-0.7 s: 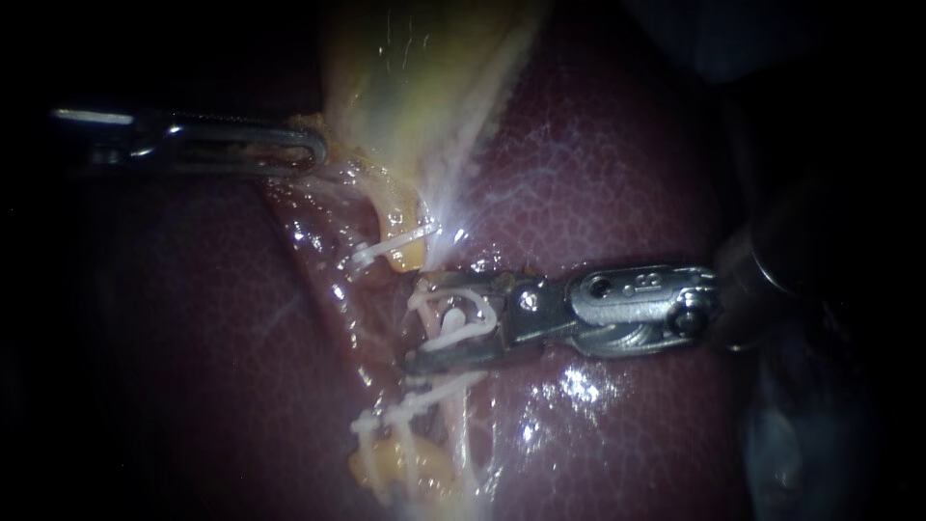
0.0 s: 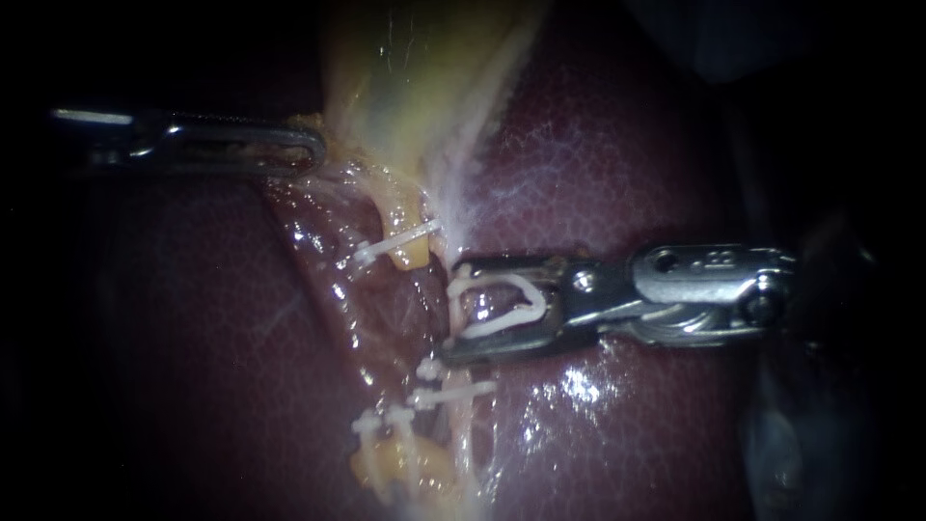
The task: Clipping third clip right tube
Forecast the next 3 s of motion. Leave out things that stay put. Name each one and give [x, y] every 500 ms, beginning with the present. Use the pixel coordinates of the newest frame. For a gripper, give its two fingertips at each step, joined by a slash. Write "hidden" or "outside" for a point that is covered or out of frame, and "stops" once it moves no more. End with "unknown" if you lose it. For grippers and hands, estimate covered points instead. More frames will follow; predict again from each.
white surgical clip: [498, 304] [537, 291] [497, 295] [457, 300] [444, 287] [454, 279] [449, 276]
right gripper: [459, 269]/[438, 353] [495, 260]/[472, 334] [455, 270]/[441, 334] [416, 280]/[410, 333] [395, 269]/[392, 315] [396, 267]/[403, 307] [390, 270]/[392, 294]

